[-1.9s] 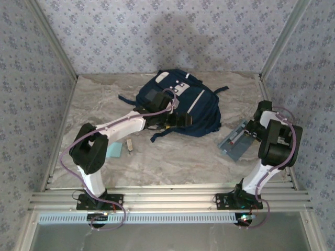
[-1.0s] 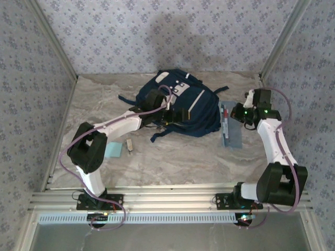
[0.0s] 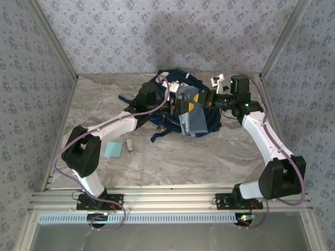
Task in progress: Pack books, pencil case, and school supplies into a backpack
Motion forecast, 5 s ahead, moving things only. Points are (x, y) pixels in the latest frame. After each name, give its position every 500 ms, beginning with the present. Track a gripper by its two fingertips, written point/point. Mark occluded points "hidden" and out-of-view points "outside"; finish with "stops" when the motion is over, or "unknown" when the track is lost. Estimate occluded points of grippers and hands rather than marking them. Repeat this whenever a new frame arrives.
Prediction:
translucent pencil case with pens: (192, 111) (191, 115) (189, 112) (189, 108) (190, 107) (195, 105) (230, 112) (236, 115) (237, 115) (223, 112) (205, 110)
left gripper: (194, 106)/(192, 109) (192, 108)/(191, 109) (189, 104)/(189, 105) (189, 99)/(188, 101) (190, 97)/(189, 98) (187, 98)/(186, 103) (197, 117)/(193, 120) (200, 120)/(196, 122) (196, 114)/(194, 115) (194, 106)/(192, 107) (193, 100)/(192, 102)
right gripper: (194, 98)/(195, 100) (192, 99)/(195, 102) (193, 103)/(198, 107) (189, 109)/(194, 112) (183, 115)/(186, 115) (189, 112)/(191, 113) (222, 117)/(223, 119) (228, 120)/(229, 121) (228, 120)/(229, 122) (215, 116)/(215, 118) (196, 110)/(197, 112)

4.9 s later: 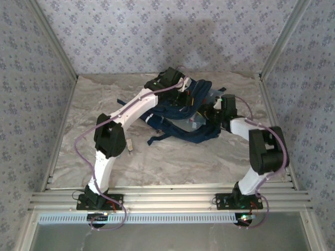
left gripper: (193, 101)/(192, 102) (194, 98)/(193, 99) (192, 94)/(191, 95) (189, 90)/(188, 93) (191, 90)/(189, 93) (190, 89)/(183, 96) (163, 98)/(157, 106) (158, 110)/(149, 122) (155, 113)/(150, 121) (156, 113)/(153, 120) (157, 113)/(155, 118)
right gripper: (197, 110)/(198, 112) (190, 109)/(191, 111) (185, 111)/(187, 115) (199, 107)/(206, 116) (203, 106)/(207, 112) (195, 108)/(199, 114) (169, 125)/(173, 129) (163, 125)/(167, 129) (162, 125)/(166, 129) (163, 126)/(167, 130) (168, 127)/(170, 129)

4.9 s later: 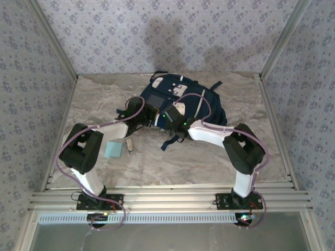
navy blue backpack: (183, 104) (182, 103) (180, 103) (178, 102) (178, 102) (178, 103) (174, 104) (170, 103) stops
left gripper: (158, 113)/(155, 119) (157, 113)/(155, 117) (156, 112)/(154, 116) (156, 110)/(154, 114) (154, 104)/(152, 109) (153, 97)/(150, 103) (148, 92)/(139, 103) (153, 108)/(145, 118) (159, 111)/(157, 115) stops
right gripper: (166, 127)/(169, 129) (173, 126)/(175, 128) (180, 125)/(181, 127) (186, 125)/(187, 127) (189, 125)/(190, 128) (184, 126)/(186, 129) (165, 126)/(169, 128) (158, 123)/(164, 125) (159, 123)/(164, 125) (179, 121)/(181, 123) (180, 124)/(182, 126)

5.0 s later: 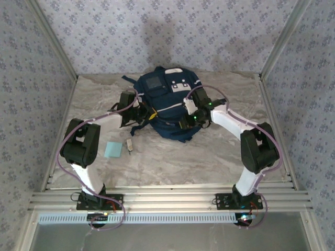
navy blue backpack: (170, 102) (170, 102) (170, 102) (170, 102) (170, 102) (170, 102) (170, 103) (177, 106) (183, 109) stops
left gripper: (157, 112)/(155, 115) (156, 112)/(155, 115) (155, 111)/(154, 114) (156, 111)/(154, 114) (157, 112)/(155, 115) (156, 112)/(155, 115) (154, 111)/(152, 114) (153, 104)/(149, 111) (154, 101)/(148, 109) (159, 108)/(154, 115) (163, 116)/(160, 121)
right gripper: (180, 124)/(182, 126) (168, 127)/(172, 127) (166, 127)/(170, 126) (164, 126)/(168, 126) (164, 125)/(167, 125) (175, 123)/(176, 125) (194, 119)/(195, 122) (180, 123)/(184, 126) (169, 126)/(174, 130) (168, 126)/(172, 129) (167, 126)/(170, 128)

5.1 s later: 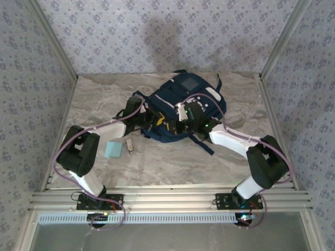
left gripper: (164, 117)/(162, 122) (164, 117)/(162, 121) (163, 118)/(161, 121) (165, 116)/(162, 120) (167, 112)/(163, 119) (169, 111)/(163, 119) (168, 117)/(165, 122) (169, 118)/(167, 120) (168, 113)/(167, 115) stops
right gripper: (167, 125)/(170, 128) (183, 125)/(185, 127) (198, 125)/(200, 127) (203, 124)/(205, 127) (199, 122)/(203, 126) (197, 121)/(202, 125) (194, 121)/(198, 125) (190, 124)/(194, 127) (186, 125)/(189, 127) (182, 126)/(184, 128) (180, 128)/(185, 122)

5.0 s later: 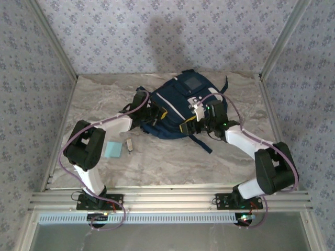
navy blue backpack: (183, 106) (183, 106) (182, 106) (182, 106) (183, 105) (184, 104) (180, 103) (176, 104) stops
left gripper: (167, 111)/(165, 114) (167, 111)/(165, 114) (166, 112)/(165, 114) (166, 112)/(164, 114) (167, 111)/(166, 114) (171, 110)/(170, 112) (174, 109)/(172, 112) (174, 111)/(173, 113) stops
right gripper: (180, 128)/(185, 122) (187, 124)/(189, 126) (183, 124)/(185, 126) (178, 127)/(181, 127) (175, 128)/(178, 127) (180, 120)/(182, 122) (192, 111)/(194, 113) (201, 103)/(204, 108) (195, 100)/(200, 109) (193, 99)/(197, 108) (193, 98)/(196, 107)

